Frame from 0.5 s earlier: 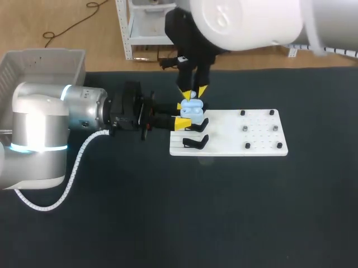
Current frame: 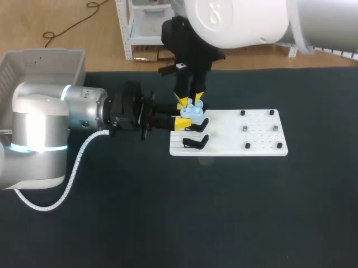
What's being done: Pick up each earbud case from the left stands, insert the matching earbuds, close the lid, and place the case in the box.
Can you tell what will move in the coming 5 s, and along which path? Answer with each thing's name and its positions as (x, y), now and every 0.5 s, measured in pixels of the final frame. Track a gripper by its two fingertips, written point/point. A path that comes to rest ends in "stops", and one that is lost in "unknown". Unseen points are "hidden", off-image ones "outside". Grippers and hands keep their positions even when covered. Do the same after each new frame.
light blue earbud: (190, 102) (190, 103) (190, 105) (189, 106) (189, 108) (188, 110) stops
robot's right gripper: (186, 106)/(192, 103) (185, 107)/(191, 105) (186, 109)/(192, 107) (186, 110)/(192, 108) (185, 109)/(191, 107) (184, 110)/(190, 108) (173, 101)/(201, 93) (189, 81)/(226, 79) (197, 92)/(232, 92) (197, 98)/(233, 97) (196, 104)/(232, 103)

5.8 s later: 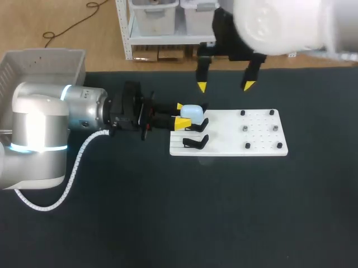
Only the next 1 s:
light blue earbud case: (192, 114) (169, 97) (146, 79)
robot's left gripper: (191, 113)/(191, 120) (190, 111)/(189, 119) (157, 85)/(156, 93)
robot's right gripper: (206, 90)/(243, 89) (232, 94)/(270, 96) (237, 95)/(275, 98)

